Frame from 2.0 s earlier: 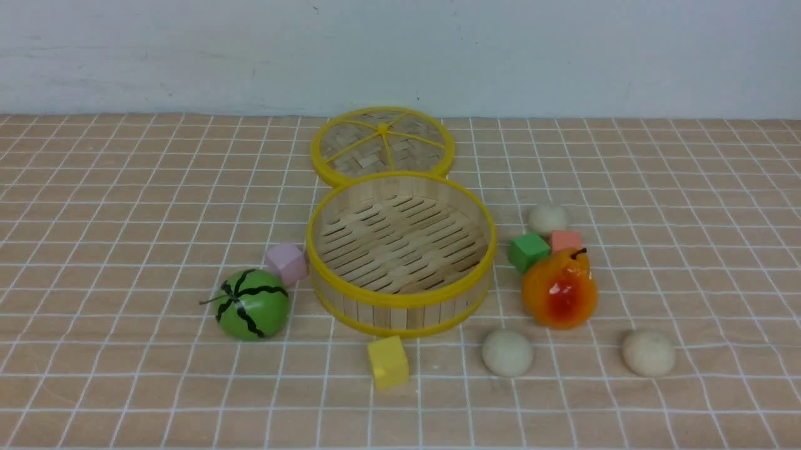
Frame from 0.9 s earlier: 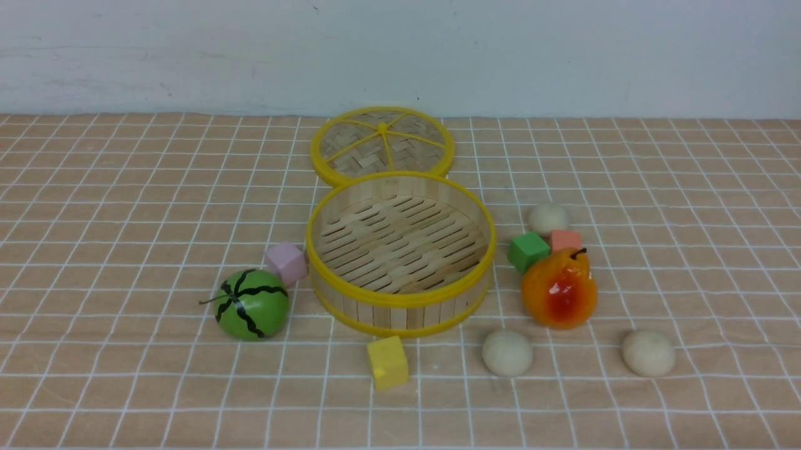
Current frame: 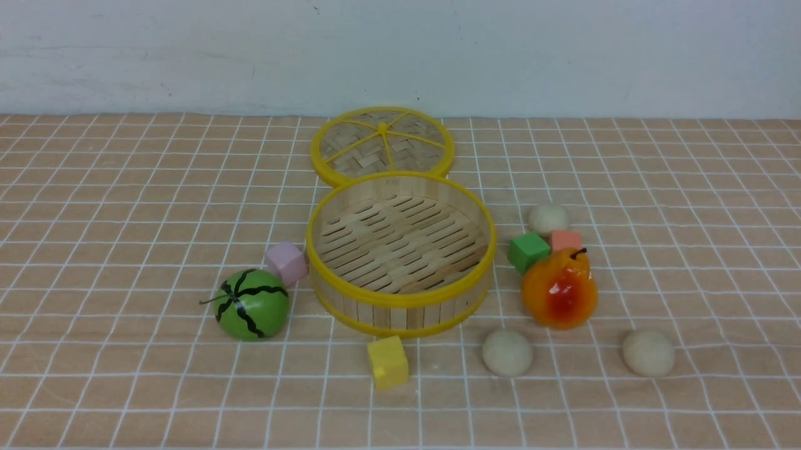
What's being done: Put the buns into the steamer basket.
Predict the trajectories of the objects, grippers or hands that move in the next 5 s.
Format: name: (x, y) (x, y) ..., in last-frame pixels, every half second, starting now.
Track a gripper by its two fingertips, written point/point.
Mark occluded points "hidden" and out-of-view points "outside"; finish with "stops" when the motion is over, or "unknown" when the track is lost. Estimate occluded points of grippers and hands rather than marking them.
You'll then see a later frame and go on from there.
white bun: (648, 352) (648, 352) (648, 352) (648, 352) (651, 350) (657, 344) (496, 185) (432, 246) (430, 241) stops
robot's right gripper: outside outside (744, 311)/(772, 311) (629, 290)/(657, 289) (639, 341)/(666, 338) (655, 330)/(658, 330) (497, 170)/(499, 169) (431, 239)/(436, 238) (443, 222)/(484, 208) (497, 317)/(520, 310) (490, 347)/(511, 342)

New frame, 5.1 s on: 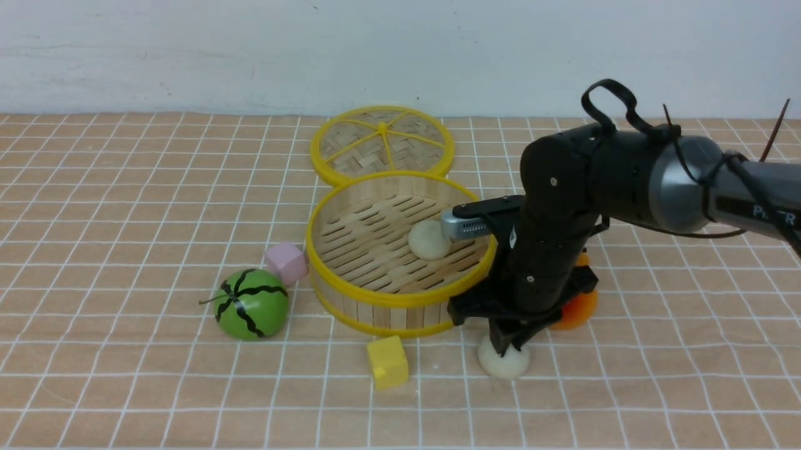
white bun: (503, 355) (498, 310) (429, 183) (379, 251) (382, 264) stops
white bun: hidden hidden (548, 220) (548, 220) (548, 220) (530, 215) (484, 201) (438, 187) (407, 189) (399, 213) (396, 221)
robot's right gripper: (493, 346)/(507, 342) (495, 302)/(497, 301) (430, 171)/(431, 171) (383, 250)/(386, 248) (396, 226)/(423, 214) (557, 196)/(588, 193) (551, 208)/(566, 207) (511, 120)/(513, 120) (400, 196)/(402, 196) (394, 202)/(412, 199) (456, 136)/(483, 132)

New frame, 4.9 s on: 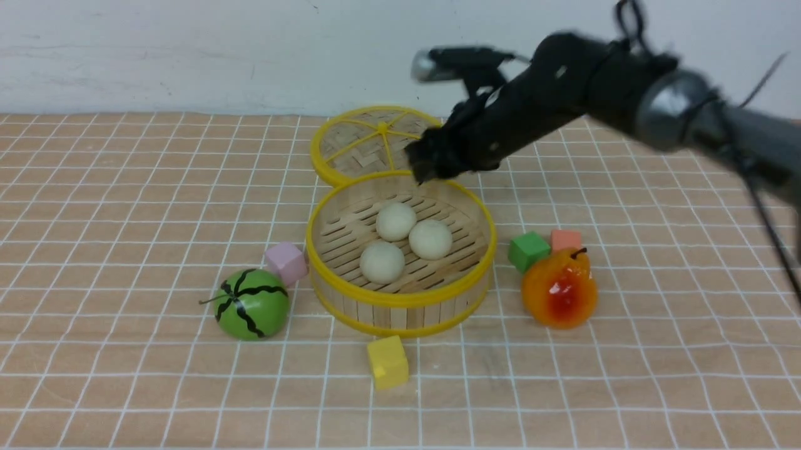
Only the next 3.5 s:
robot's right gripper: (422, 164)/(448, 159) (669, 80)/(683, 79) (768, 210)/(768, 210) (781, 417)/(782, 417) outside outside stops

